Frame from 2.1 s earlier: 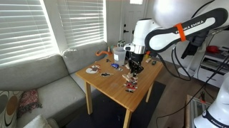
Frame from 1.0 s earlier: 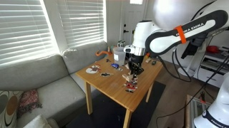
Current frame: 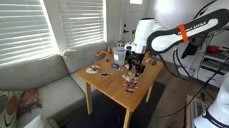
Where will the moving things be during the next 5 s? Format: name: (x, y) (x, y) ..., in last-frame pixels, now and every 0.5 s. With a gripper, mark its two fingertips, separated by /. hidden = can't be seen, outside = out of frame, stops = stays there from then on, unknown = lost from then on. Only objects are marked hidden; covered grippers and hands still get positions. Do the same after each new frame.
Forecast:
gripper: (130, 70)/(136, 76) (134, 63)/(138, 70) (139, 62)/(139, 69) (139, 62)/(138, 68) (142, 61)/(138, 65) (144, 63)/(137, 65) (144, 64)/(135, 65) (143, 65)/(134, 66) (141, 65)/(134, 66) (139, 65)/(134, 66) (140, 66)/(135, 66)

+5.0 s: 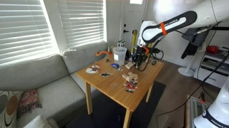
light wooden block: (136, 65) (137, 64) (138, 62) (136, 64) (135, 67) (135, 67) (133, 67) (128, 70) (128, 71) stops
gripper: (140, 66)/(135, 66) (140, 66)/(137, 66) (142, 63)/(140, 64) (139, 65)/(139, 66) (138, 66)/(138, 68) (139, 67)/(139, 68) (134, 66)/(136, 68) (131, 69)/(133, 71) (130, 70)/(132, 72) stops

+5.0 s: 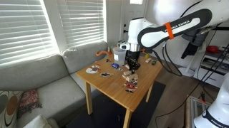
gripper: (131, 71)/(133, 73) (131, 72)/(133, 73) (130, 71)/(134, 74) (129, 67)/(135, 73) (129, 66)/(135, 72) (129, 69)/(135, 76) (131, 70)/(137, 77) stops

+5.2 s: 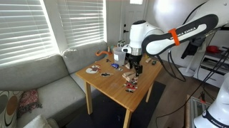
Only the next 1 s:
gripper: (131, 68)/(137, 76) (132, 65)/(137, 72) (134, 60)/(140, 67)

